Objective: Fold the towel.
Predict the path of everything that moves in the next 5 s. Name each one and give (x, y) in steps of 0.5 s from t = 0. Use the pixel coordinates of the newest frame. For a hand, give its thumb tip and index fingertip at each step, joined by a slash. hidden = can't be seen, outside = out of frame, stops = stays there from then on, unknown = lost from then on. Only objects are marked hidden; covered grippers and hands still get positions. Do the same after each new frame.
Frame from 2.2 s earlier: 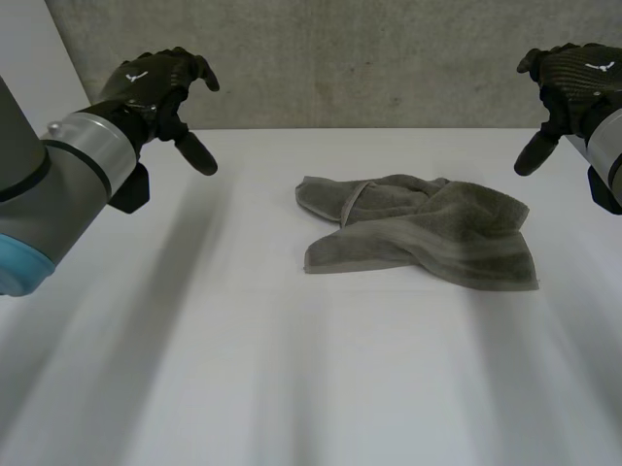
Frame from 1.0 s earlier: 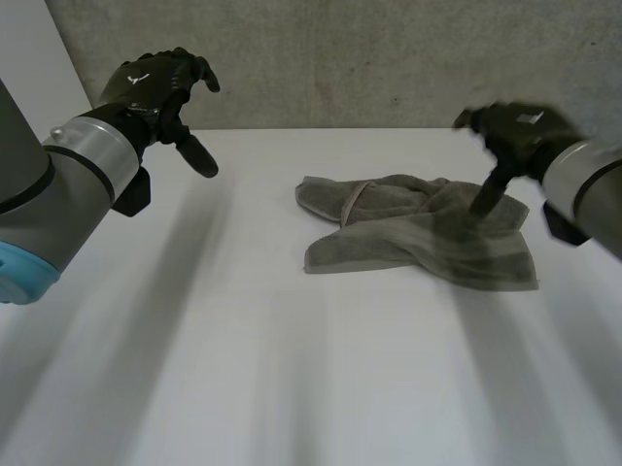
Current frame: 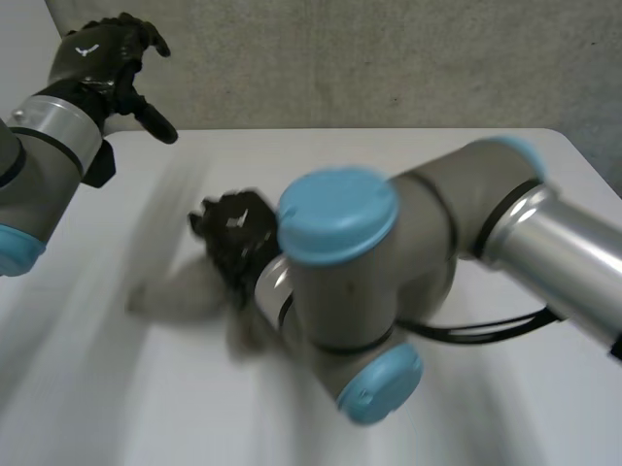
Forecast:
gray towel: (316, 268) (299, 311) (303, 311) (303, 311) (303, 311) (303, 311) (303, 311) (303, 310) (304, 308) (311, 300) (304, 259)
left hand: (171, 138)/(166, 53) (248, 215)/(265, 135) (258, 364)/(293, 287) (250, 395)/(289, 319) (248, 395)/(285, 319) (246, 391)/(282, 315) (245, 389)/(281, 314) (244, 388)/(279, 312) (241, 384)/(274, 309) (231, 378)/(257, 317) (215, 252)/(233, 225)
right hand: (240, 301)/(196, 231) (405, 285)/(374, 208) (471, 313)/(424, 243) (481, 281)/(442, 224) (487, 262)/(456, 219) (490, 260)/(460, 221) (488, 259)/(458, 221) (482, 256)/(455, 221) (470, 231)/(449, 206) (485, 201)/(470, 182) (494, 238)/(477, 219)

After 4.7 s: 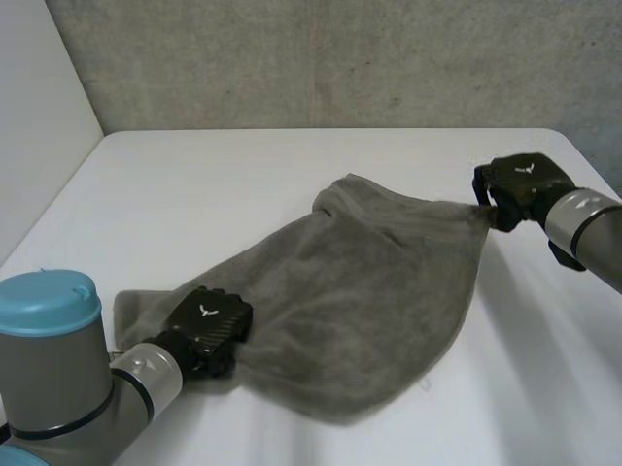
gray towel: (321, 297) (294, 233) (292, 245) (298, 238) (305, 232) (305, 151) (316, 204) (298, 57) (304, 125) (310, 192) (305, 207)
left hand: (225, 369)/(243, 340) (208, 175)/(226, 149) (212, 306)/(242, 244) (223, 276)/(247, 234) (235, 247)/(252, 224) (160, 51)/(180, 46) (165, 170)/(180, 158) (94, 40)/(111, 22) (127, 133)/(141, 114) (160, 227)/(172, 206) (142, 211)/(154, 190)
right hand: (500, 224)/(484, 205) (491, 248)/(472, 229) (474, 261)/(456, 242) (479, 247)/(460, 229) (484, 234)/(464, 215) (543, 67)/(515, 43) (473, 126)/(454, 108) (474, 27)/(457, 16) (477, 102)/(460, 85) (480, 178)/(463, 154) (496, 182)/(477, 158)

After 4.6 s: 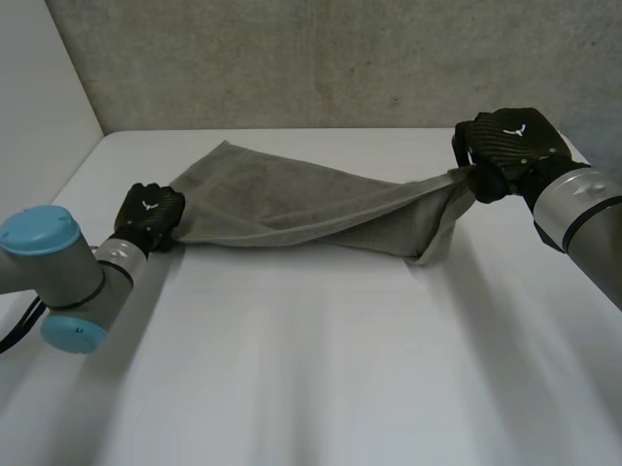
gray towel: (311, 206) (303, 207) (295, 208) (287, 209) (294, 126) (294, 154) (303, 205) (304, 218) (303, 234) stops
left hand: (167, 246)/(178, 224) (136, 203)/(148, 181) (104, 160)/(119, 138) (73, 116)/(89, 94) (73, 49)/(87, 34) (88, 117)/(100, 101) (85, 174)/(97, 154) (116, 179)/(128, 160) (146, 195)/(149, 138) (136, 196)/(138, 130) (156, 240)/(154, 181)
right hand: (481, 193)/(464, 168) (500, 179)/(480, 156) (519, 165)/(497, 144) (537, 151)/(514, 132) (507, 68)/(488, 46) (492, 129)/(473, 104) (538, 185)/(516, 159) (499, 177)/(483, 156) (476, 201)/(457, 136) (486, 220)/(466, 143) (475, 277)/(450, 216)

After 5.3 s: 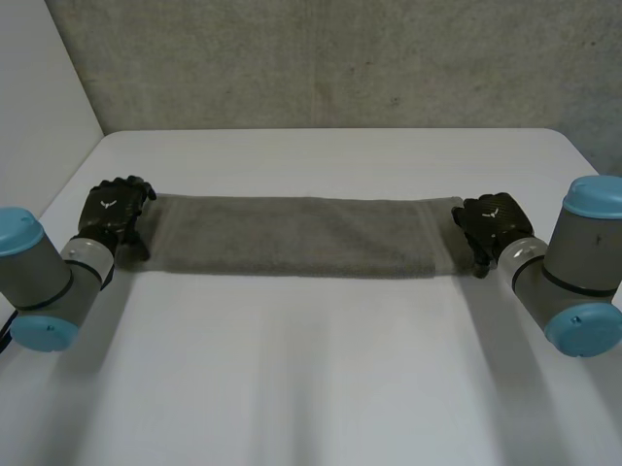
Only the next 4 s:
gray towel: (303, 237) (303, 237) (305, 237) (369, 246) (350, 245) (327, 254) (314, 260) stops
left hand: (145, 256)/(154, 198) (151, 255)/(153, 199) (149, 252)/(151, 195) (141, 242)/(142, 182) (140, 240)/(141, 179) (180, 254)/(190, 191) (211, 289)/(236, 230) (219, 321)/(255, 275) (214, 308)/(243, 272)
right hand: (480, 274)/(457, 217) (481, 266)/(460, 224) (484, 270)/(466, 236) (586, 234)/(570, 207) (316, 189)/(285, 148) (383, 264)/(352, 207) (428, 310)/(397, 243) (433, 312)/(404, 246) (433, 314)/(403, 248)

